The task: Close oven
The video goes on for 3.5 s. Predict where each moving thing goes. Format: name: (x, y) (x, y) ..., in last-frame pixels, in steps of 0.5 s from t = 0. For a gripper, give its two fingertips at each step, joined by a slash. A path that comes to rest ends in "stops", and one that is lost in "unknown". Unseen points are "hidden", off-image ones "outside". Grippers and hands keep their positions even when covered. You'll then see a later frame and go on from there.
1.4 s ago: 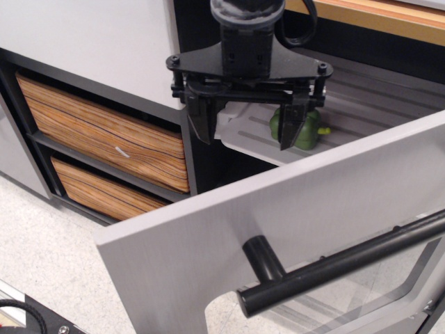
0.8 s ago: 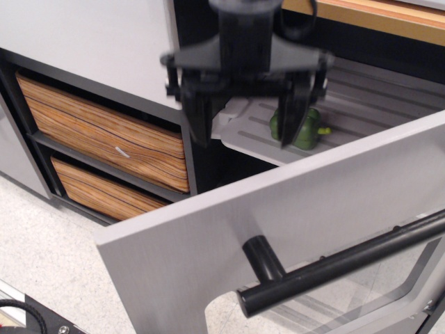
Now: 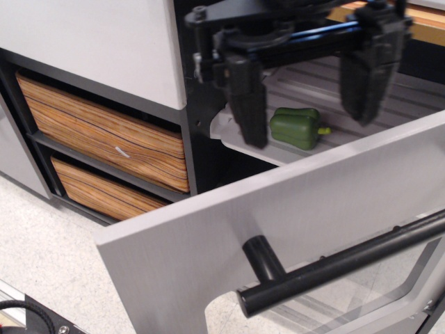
gray oven door with window and black handle: (309, 257) (309, 257) (302, 248) (292, 194) (296, 168) (300, 161) (305, 153) (312, 145)
black robot gripper: (260, 148)/(363, 125) (288, 207)/(388, 180) (301, 229)/(394, 202) (276, 157)/(367, 129) (266, 228)/(353, 227) (274, 208)/(353, 202) (276, 189)/(351, 181) (268, 174)/(342, 166)

